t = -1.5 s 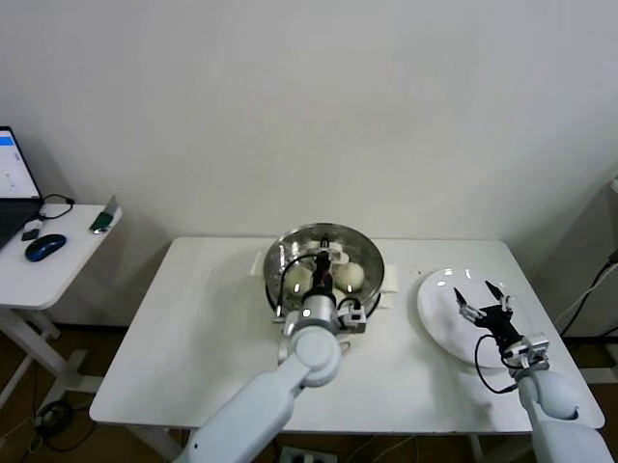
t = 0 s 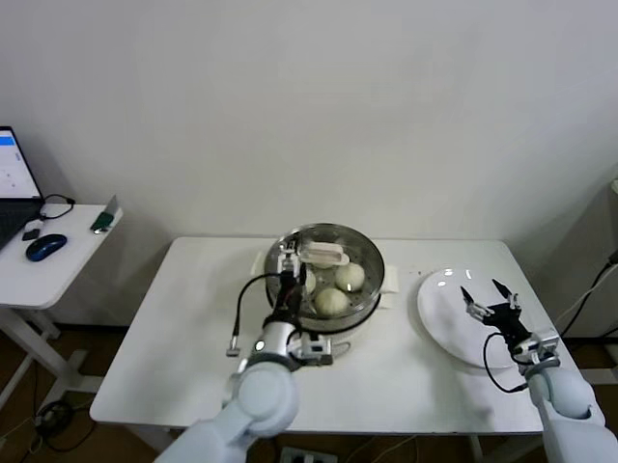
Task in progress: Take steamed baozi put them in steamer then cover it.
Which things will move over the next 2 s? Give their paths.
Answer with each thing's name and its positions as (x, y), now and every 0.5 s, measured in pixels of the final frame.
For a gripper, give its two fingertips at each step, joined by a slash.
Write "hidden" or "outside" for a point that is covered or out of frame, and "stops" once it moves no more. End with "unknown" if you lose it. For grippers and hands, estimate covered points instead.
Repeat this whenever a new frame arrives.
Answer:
robot's left gripper: (299, 233)/(306, 262) (214, 242)/(243, 267) (173, 278)/(216, 288) (154, 309)/(197, 310) (150, 315)/(193, 315)

